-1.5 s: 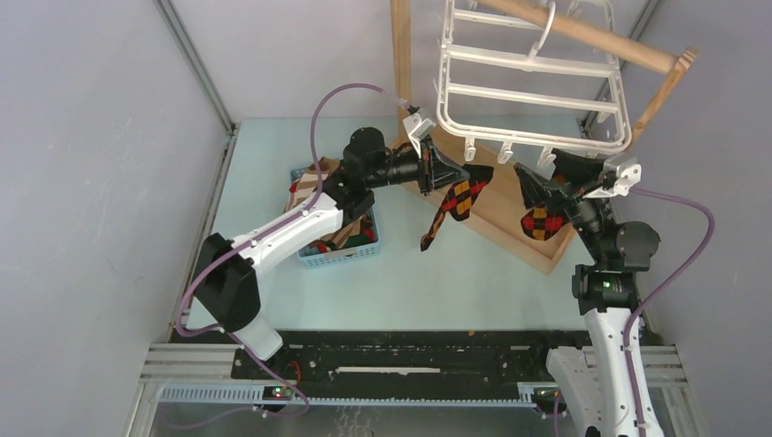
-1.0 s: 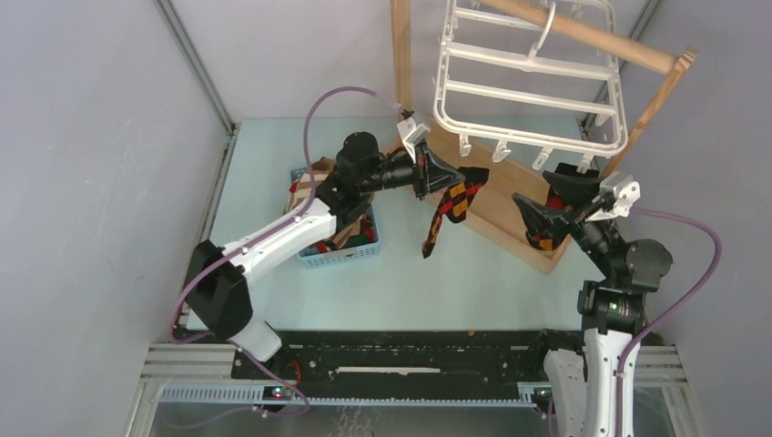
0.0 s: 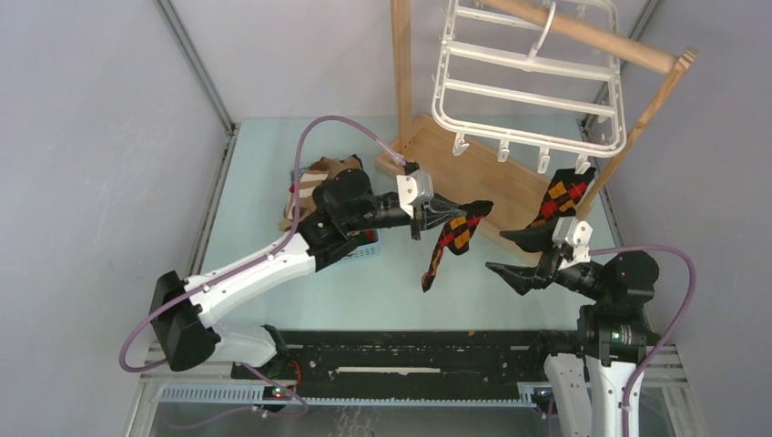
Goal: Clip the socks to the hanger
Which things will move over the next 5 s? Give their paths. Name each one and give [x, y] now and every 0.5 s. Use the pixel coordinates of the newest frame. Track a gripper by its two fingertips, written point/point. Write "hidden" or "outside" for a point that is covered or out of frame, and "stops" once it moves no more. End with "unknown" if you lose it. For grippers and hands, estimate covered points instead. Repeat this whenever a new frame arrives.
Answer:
black, red and orange argyle sock: [456, 237] [460, 237] [464, 238] [469, 237] [467, 234] [503, 245] [508, 240] [512, 234] [514, 232] [514, 232] [517, 227]
robot's left gripper: [467, 211]/[467, 211] [469, 210]/[469, 210] [472, 212]/[472, 212] [475, 210]/[475, 210] [478, 202]/[479, 205] [466, 181]/[478, 227] [494, 179]/[504, 218] [503, 156]/[518, 191] [504, 163]/[516, 192] [506, 159]/[519, 183] [516, 140]/[528, 162]
robot's right gripper: [487, 261]/[500, 233] [488, 234]/[503, 213] [493, 218]/[503, 203] [489, 215]/[496, 204] [494, 210]/[494, 210] [515, 219]/[515, 219] [533, 214]/[533, 214] [533, 212]/[533, 212] [533, 211]/[533, 211] stops

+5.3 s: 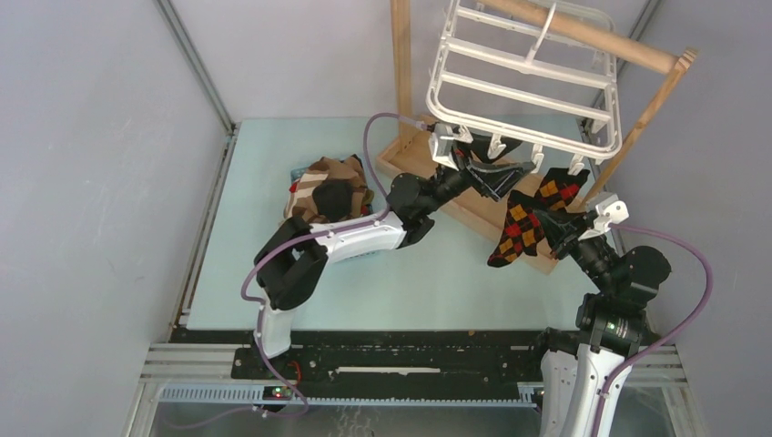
robot's left gripper: [521, 140]/[533, 162] [526, 135]/[537, 159] [530, 140]/[539, 163] [536, 135]/[544, 156] [540, 135]/[545, 153] [543, 138]/[545, 144] stops
robot's right gripper: [537, 207]/[537, 207] [537, 207]/[537, 207] [537, 206]/[537, 206] [537, 206]/[537, 206] [537, 206]/[537, 206] [537, 207]/[537, 207] [534, 208]/[534, 208] [538, 197]/[538, 197] [539, 190]/[539, 190] [539, 184]/[539, 184] [537, 180]/[537, 180]

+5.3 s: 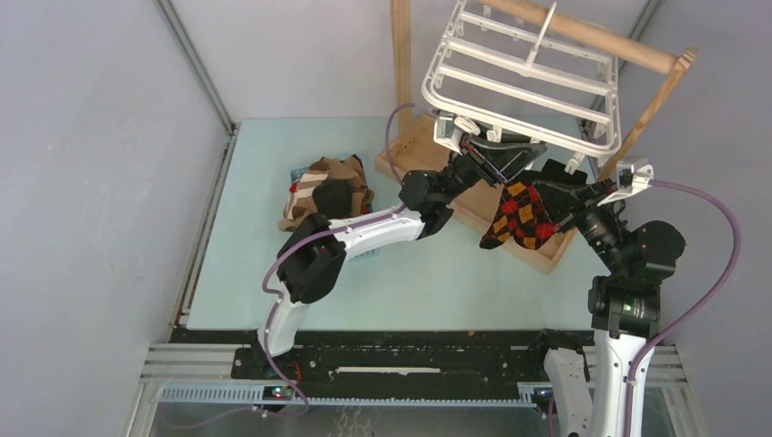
robot's left gripper: [544, 138]/[544, 143] [544, 139]/[544, 144] [544, 140]/[544, 145] [538, 137]/[539, 154] [521, 147]/[524, 164] [514, 144]/[518, 161] [520, 135]/[525, 152] [529, 134]/[534, 152] [534, 130]/[537, 148] [537, 133]/[540, 152] [540, 135]/[543, 154]
robot's right gripper: [537, 179]/[537, 179] [540, 173]/[540, 173] [539, 169]/[539, 169] [540, 173]/[540, 173] [535, 187]/[535, 187] [531, 200]/[531, 200] [534, 196]/[534, 196] stops

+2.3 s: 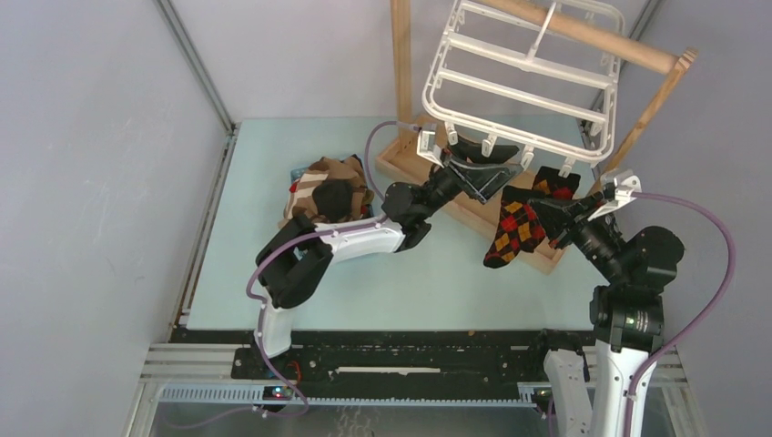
black, red and orange argyle sock: [514, 225] [512, 223] [511, 222] [509, 221] [508, 220] [506, 219] [505, 218] [503, 217] stops
robot's left gripper: [516, 146]/[520, 163] [516, 137]/[520, 154] [525, 136]/[531, 153] [532, 130]/[536, 149] [537, 132]/[539, 151] [540, 135]/[543, 154] [540, 136]/[544, 155] [502, 171]/[513, 186] [448, 186]/[462, 207] [443, 172]/[459, 202] [499, 160]/[512, 192]

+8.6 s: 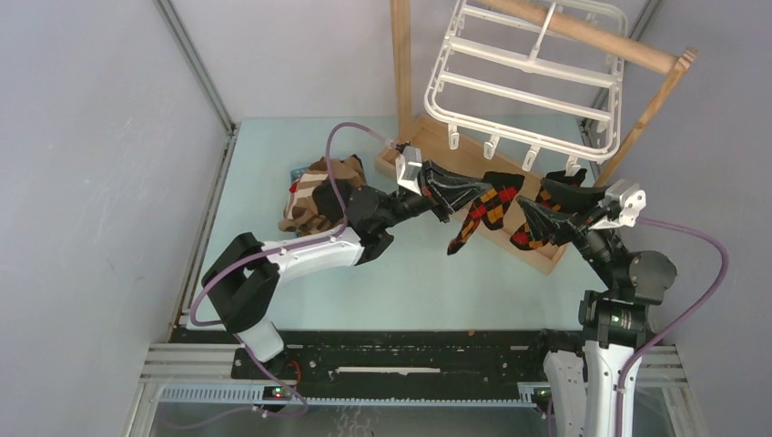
robot's right gripper: [521, 194]/[543, 178] [520, 179]/[542, 164] [523, 162]/[544, 150] [520, 155]/[540, 144] [525, 148]/[538, 141] [524, 145]/[532, 141] [524, 141]/[530, 139] [518, 145]/[523, 144] stops

